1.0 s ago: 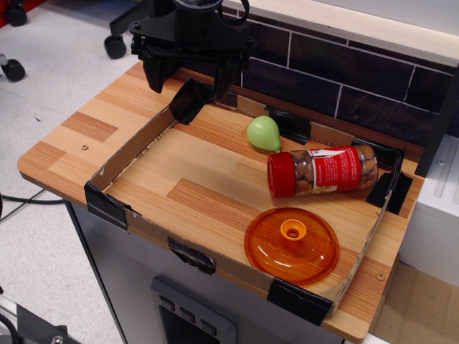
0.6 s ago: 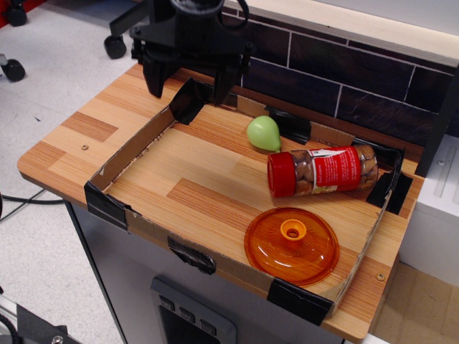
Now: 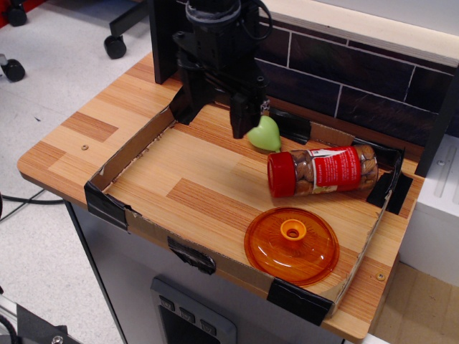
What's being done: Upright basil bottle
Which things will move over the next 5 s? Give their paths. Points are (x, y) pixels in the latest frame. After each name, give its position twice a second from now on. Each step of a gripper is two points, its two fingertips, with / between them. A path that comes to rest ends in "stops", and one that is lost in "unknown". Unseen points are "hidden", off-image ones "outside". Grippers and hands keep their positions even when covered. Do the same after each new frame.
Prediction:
basil bottle with red cap: (323, 171) (323, 171) (323, 171) (323, 170) (322, 168) (316, 157) (305, 141) (314, 119) (320, 133) (320, 144) (326, 152)
black robot gripper: (194, 110)/(240, 137) (232, 119)/(254, 155) (245, 144)/(264, 185) (252, 162)/(270, 205) (258, 163)/(276, 205) (260, 146)/(281, 184) (261, 116)/(285, 153) (275, 87)/(305, 124) (285, 97)/(318, 132) (289, 105)/(324, 141) (298, 109)/(335, 148)

